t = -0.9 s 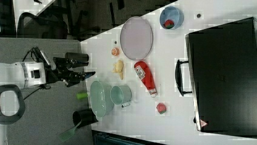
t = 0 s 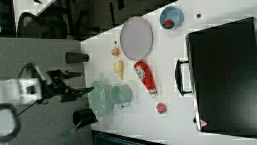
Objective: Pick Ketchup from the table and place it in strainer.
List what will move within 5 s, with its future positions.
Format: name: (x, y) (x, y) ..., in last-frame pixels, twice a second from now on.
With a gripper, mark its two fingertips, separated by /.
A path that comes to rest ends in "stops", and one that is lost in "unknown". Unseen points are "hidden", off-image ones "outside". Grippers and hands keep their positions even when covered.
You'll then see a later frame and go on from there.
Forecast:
red ketchup bottle: (145, 77) (145, 77) (145, 77) (145, 77) (145, 77) (145, 77) (143, 77) (121, 80) (99, 82) (86, 90) (84, 99)
black robot gripper: (94, 88)/(82, 74) (118, 83)/(110, 77) (135, 76)/(129, 76) (143, 76)/(137, 76) (153, 78)/(145, 78) (153, 78)/(146, 78) (151, 78)/(145, 78) (129, 81)/(124, 81) (108, 84)/(102, 84) (94, 91)/(89, 91) (90, 100)/(86, 99)

